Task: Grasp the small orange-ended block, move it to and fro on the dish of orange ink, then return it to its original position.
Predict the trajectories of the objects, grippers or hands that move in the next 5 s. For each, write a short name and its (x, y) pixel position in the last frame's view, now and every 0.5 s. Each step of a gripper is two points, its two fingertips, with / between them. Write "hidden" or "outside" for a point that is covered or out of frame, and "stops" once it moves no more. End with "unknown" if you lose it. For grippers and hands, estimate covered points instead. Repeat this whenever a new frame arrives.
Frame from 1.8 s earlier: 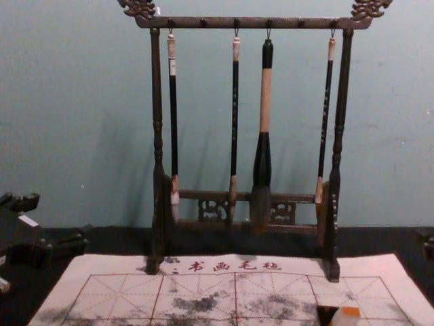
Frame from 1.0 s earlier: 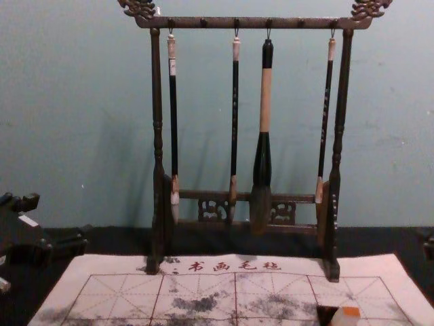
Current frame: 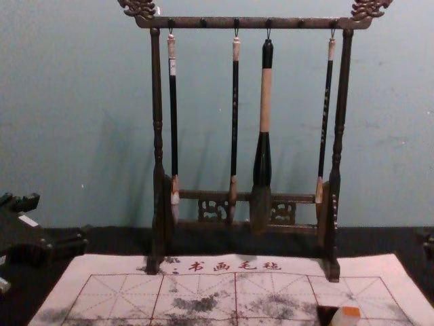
small orange-ended block: (342, 322) (342, 322) (342, 322) (342, 322) (342, 322) (342, 322) (342, 322) (343, 321) (343, 313) (333, 287) (294, 284)
robot's right gripper: (422, 233)/outside (398, 266)/outside outside/(392, 264) outside/(351, 278) outside/(339, 279) outside/(339, 280) outside/(336, 291) (335, 315)/(336, 303) (334, 302)/(336, 292) (337, 266)/(340, 257) (315, 231)/(318, 223)

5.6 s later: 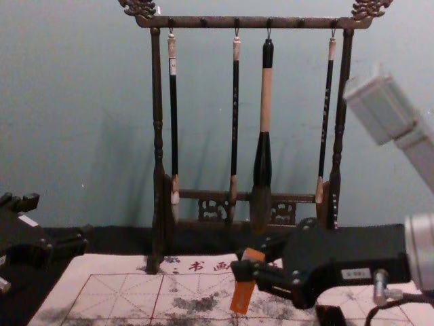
small orange-ended block: (246, 280) (239, 310) (238, 316) (235, 319) (245, 321) (251, 323) (252, 325) (233, 325) (218, 325) (226, 324) (239, 322)
robot's right gripper: (235, 266)/(239, 258) (226, 298)/(228, 289) (226, 308)/(228, 298) (222, 312)/(224, 302) (232, 312)/(233, 302) (243, 325)/(244, 315) outside outside outside/(203, 322) (211, 321)/(212, 311) (228, 318)/(229, 308)

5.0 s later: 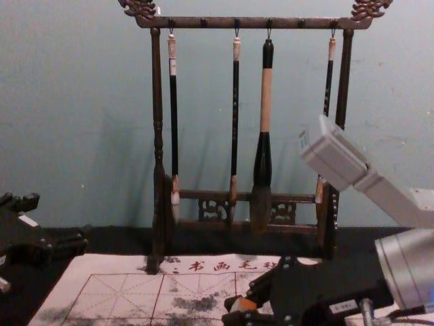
small orange-ended block: (239, 322) (251, 323) (262, 324) hidden hidden hidden hidden (233, 325) (235, 325) (247, 325) (258, 325)
robot's right gripper: (228, 318)/(229, 308) (238, 313)/(239, 303) (249, 322)/(250, 311) outside/(261, 323) outside outside outside outside outside/(220, 317) (235, 325)/(236, 314) (246, 323)/(247, 312)

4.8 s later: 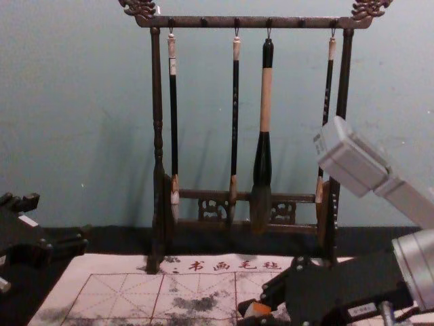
small orange-ended block: (255, 325) (262, 325) (270, 325) (274, 325) hidden hidden (230, 325) (235, 325) (240, 323) (247, 323) (275, 293)
robot's right gripper: (242, 323)/(243, 312) outside/(253, 317) outside/(257, 322) outside outside outside outside outside/(215, 320) (228, 322)/(228, 311) (235, 323)/(235, 311) (246, 288)/(246, 277)

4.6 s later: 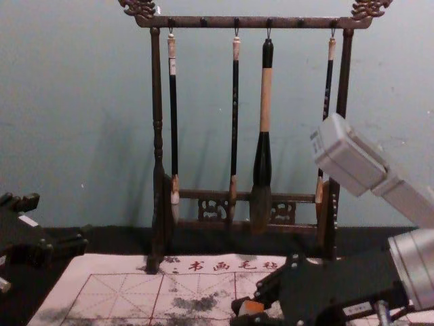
small orange-ended block: (248, 323) (281, 286) (314, 249) (330, 267) (347, 285) (342, 292) (341, 303) (342, 314) (339, 318) stops
robot's right gripper: (235, 321)/(236, 310) (253, 274)/(253, 263) (307, 240)/(308, 230) (345, 257)/(345, 247) (338, 275)/(338, 265) (333, 283)/(333, 273) (332, 290)/(332, 280) (333, 309)/(333, 299) (328, 312)/(328, 302) (325, 321)/(326, 295) outside/(326, 271)

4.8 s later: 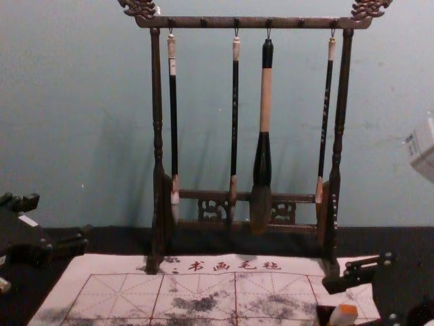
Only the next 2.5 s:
robot's right gripper: outside/(326, 286) (316, 251)/(338, 198) (370, 239)/(418, 205) (378, 253)/(432, 227) stops

